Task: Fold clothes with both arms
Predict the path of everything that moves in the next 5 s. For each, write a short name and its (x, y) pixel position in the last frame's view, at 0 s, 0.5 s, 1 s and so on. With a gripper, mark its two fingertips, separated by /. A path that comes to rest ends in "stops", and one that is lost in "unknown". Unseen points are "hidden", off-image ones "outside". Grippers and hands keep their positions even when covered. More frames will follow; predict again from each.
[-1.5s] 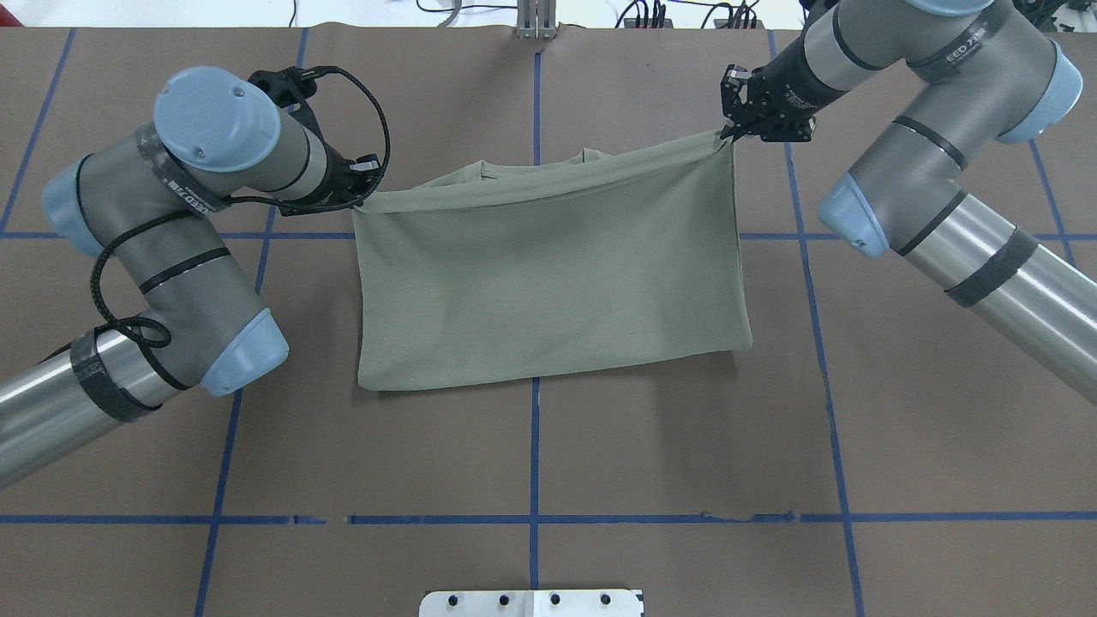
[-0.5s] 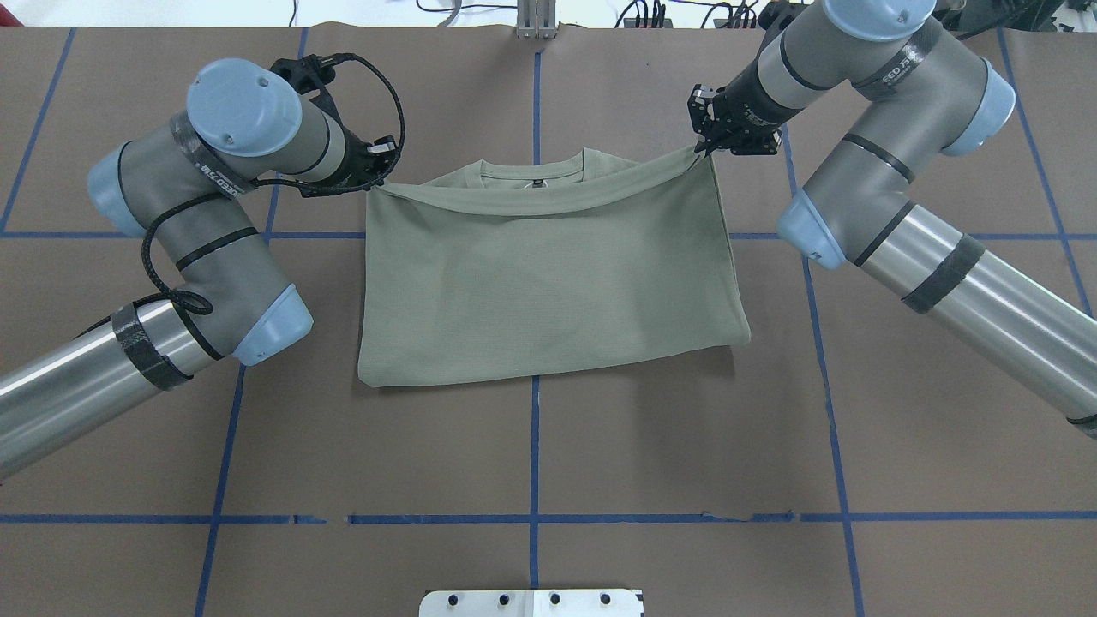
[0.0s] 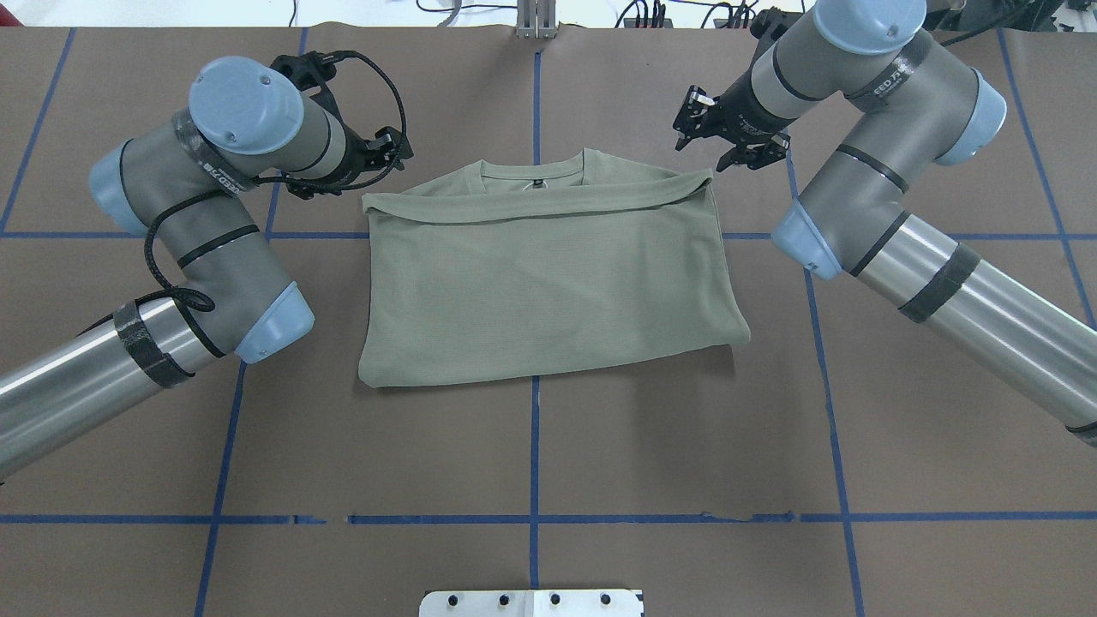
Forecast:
olive green shirt: (550, 273) (550, 273) (550, 273) (550, 273) (550, 273) (550, 273) (562, 288) (610, 337) (646, 377) (681, 417) (692, 430)
robot's left gripper: (342, 187)/(396, 166) (343, 185)/(401, 162) (348, 183)/(407, 159) (350, 184)/(410, 161) (350, 184)/(410, 161) (351, 184)/(410, 161) (353, 182)/(413, 159) (354, 180)/(414, 156) (357, 183)/(420, 159) (389, 248)/(452, 228) (438, 373)/(499, 346)
robot's right gripper: (681, 147)/(716, 166) (698, 220)/(754, 245) (712, 313)/(769, 333) (700, 336)/(758, 354) (696, 344)/(751, 360) (716, 354)/(722, 355) (746, 375)/(747, 375) (795, 481)/(797, 481) outside (833, 607)/(880, 610) (803, 438)/(872, 456)

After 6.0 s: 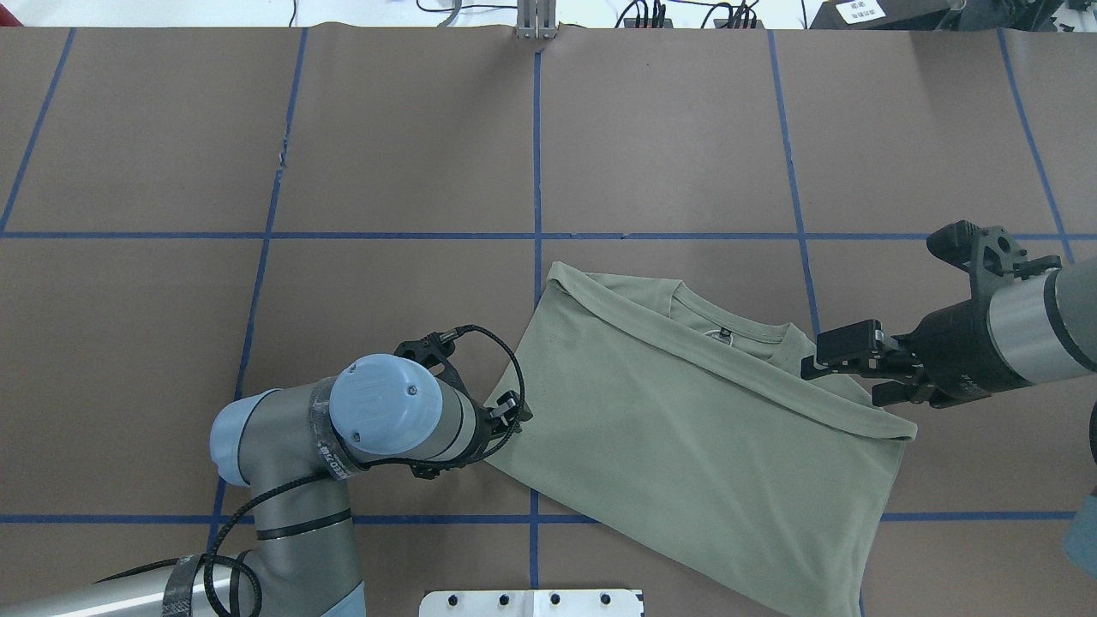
olive green shirt: (692, 430) (692, 430) (692, 430) (665, 411) (616, 372) (546, 314) (527, 290) (521, 274) (518, 264) stops
robot's left gripper: (464, 458)/(516, 426) (470, 455)/(513, 430) (492, 440)/(497, 436) (472, 383)/(476, 380) (431, 280)/(435, 278) (397, 187)/(401, 185) (424, 127)/(428, 125) (443, 103)/(454, 98) (396, 94)/(446, 77) (351, 121)/(409, 108) (308, 161)/(371, 151)
robot's right gripper: (804, 371)/(869, 395) (802, 367)/(867, 391) (805, 364)/(870, 388) (811, 353)/(875, 379) (811, 338)/(875, 365) (804, 332)/(868, 359) (802, 330)/(866, 357) (802, 329)/(866, 356) (800, 321)/(863, 348) (749, 300)/(811, 323) (660, 306)/(728, 315)

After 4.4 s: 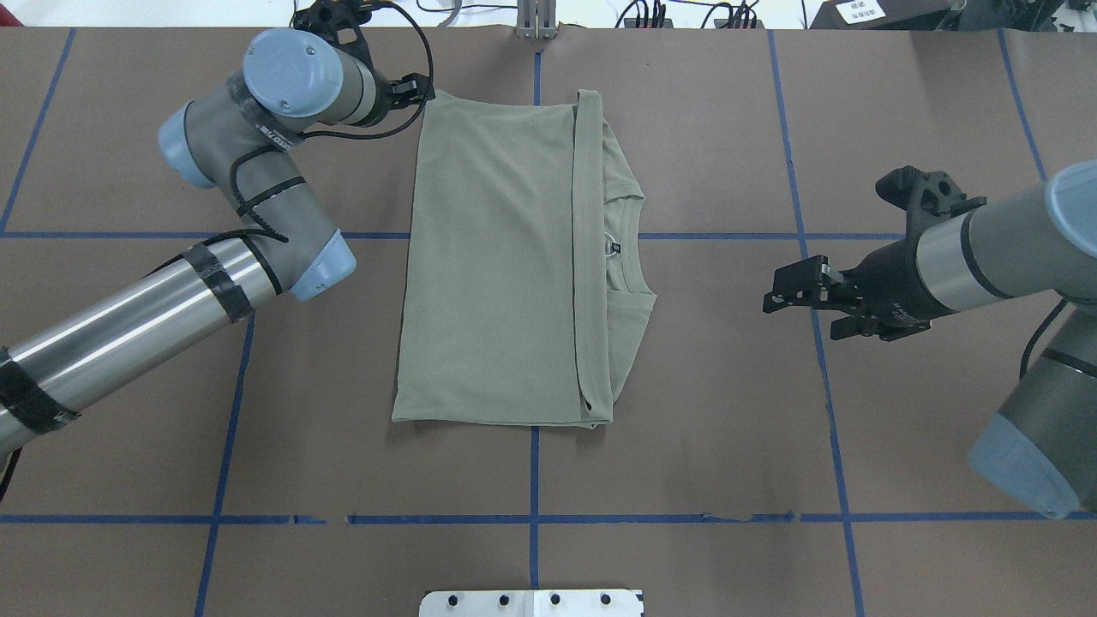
robot's left gripper: (362, 114)/(418, 101) (319, 154)/(380, 143) (274, 191)/(342, 182) (260, 206)/(328, 197) (263, 215)/(331, 206) (269, 222)/(336, 214) (272, 226)/(339, 218) (286, 235)/(352, 227) (301, 241)/(368, 233) stops
robot's right gripper: (765, 305)/(827, 330) (683, 300)/(750, 313) (592, 344)/(659, 343) (561, 385)/(626, 375) (567, 395)/(629, 380) (580, 399)/(641, 382) (589, 399)/(650, 380) (631, 389)/(692, 368) (659, 368)/(721, 347) (604, 322)/(665, 300) (579, 308)/(636, 288)

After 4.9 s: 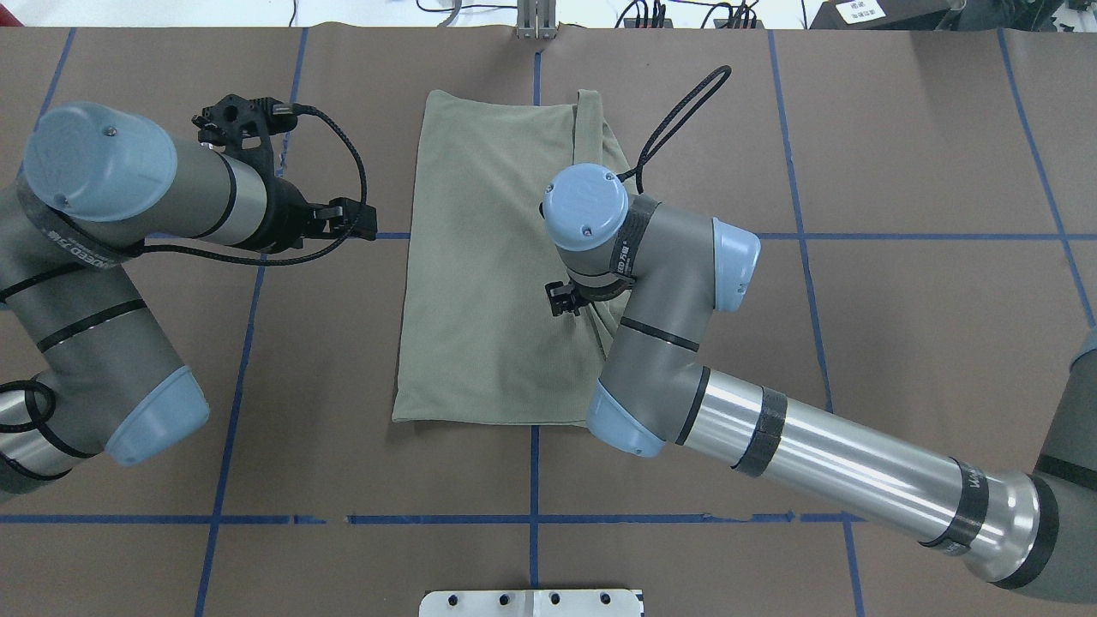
robot's left gripper: (304, 239)/(371, 232) (306, 238)/(372, 231) (310, 237)/(377, 229) (313, 236)/(379, 229) (314, 235)/(381, 228) (319, 246)/(385, 237) (372, 348)/(434, 327) (397, 413)/(457, 389) (389, 414)/(448, 391) (394, 412)/(448, 391) (398, 405)/(444, 387)
robot's right gripper: (579, 309)/(636, 288) (586, 302)/(643, 282) (625, 295)/(681, 274) (676, 281)/(734, 259) (633, 242)/(693, 221) (594, 213)/(654, 194) (598, 229)/(661, 216) (598, 234)/(663, 225) stops

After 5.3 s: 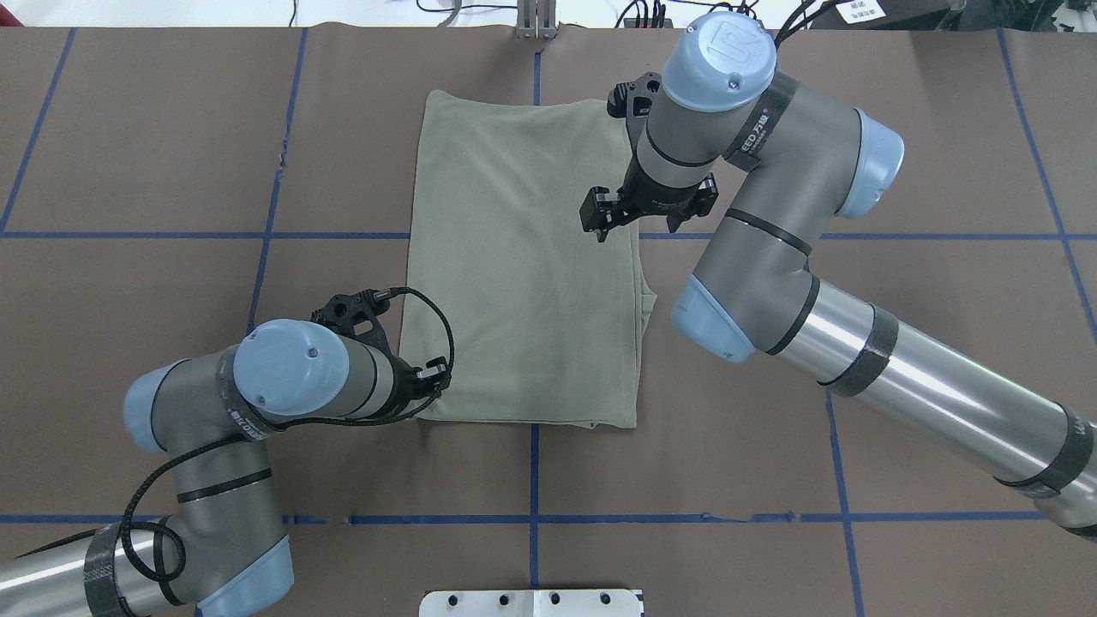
robot's left gripper: (407, 401)/(440, 388) (426, 394)/(430, 392) (439, 394)/(442, 393) stops
robot's right gripper: (602, 236)/(666, 227) (605, 238)/(670, 230) (596, 316)/(664, 321) (587, 381)/(647, 414) (586, 379)/(631, 430) (584, 389)/(627, 439) (584, 399)/(628, 449) (584, 397)/(628, 447) (581, 394)/(625, 442) stops

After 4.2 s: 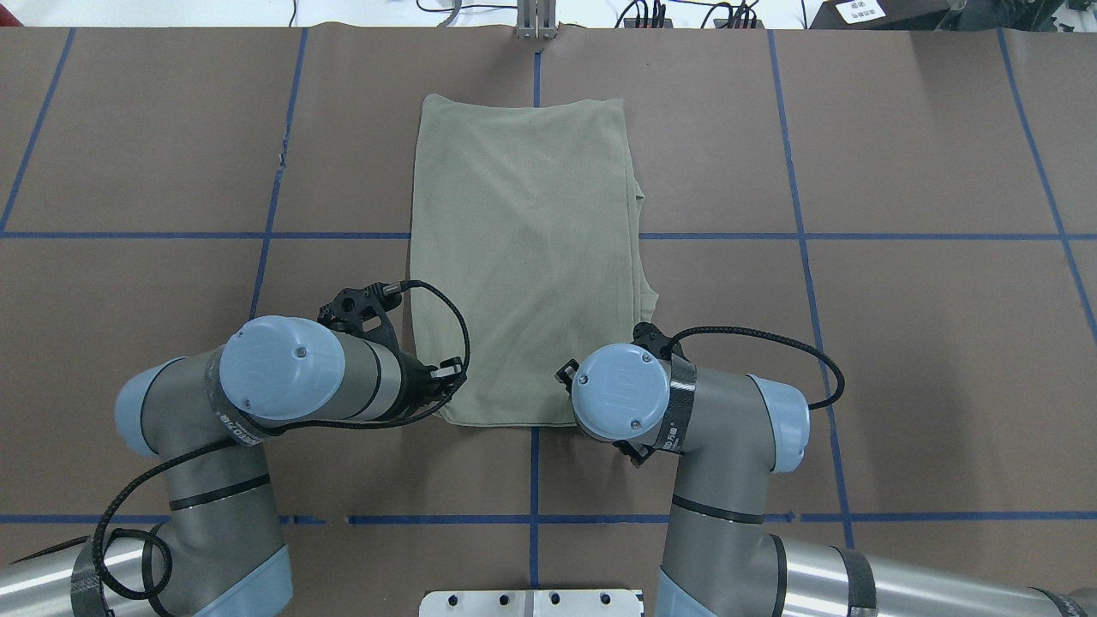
olive green shirt: (528, 264) (529, 266) (529, 268) (527, 286) (522, 319) (517, 351) (514, 353) (513, 327) (513, 310) (509, 294) (506, 283)
robot's left gripper: (443, 394)/(446, 393) (443, 394)/(447, 393) (444, 394)/(448, 392) (445, 394)/(448, 392) (446, 397)/(450, 395) (449, 467)/(453, 465) (428, 518)/(433, 516) (424, 441)/(428, 440) (423, 330)/(427, 328) (423, 260)/(427, 258) (369, 183)/(407, 163)
robot's right gripper: (579, 393)/(623, 441) (578, 394)/(621, 440) (587, 405)/(610, 430) (594, 417)/(596, 419) (589, 413)/(591, 416) (595, 451)/(597, 453) (602, 481)/(605, 484) (591, 397)/(593, 400) (568, 300)/(570, 303) (559, 225)/(561, 227) (558, 173)/(573, 188)

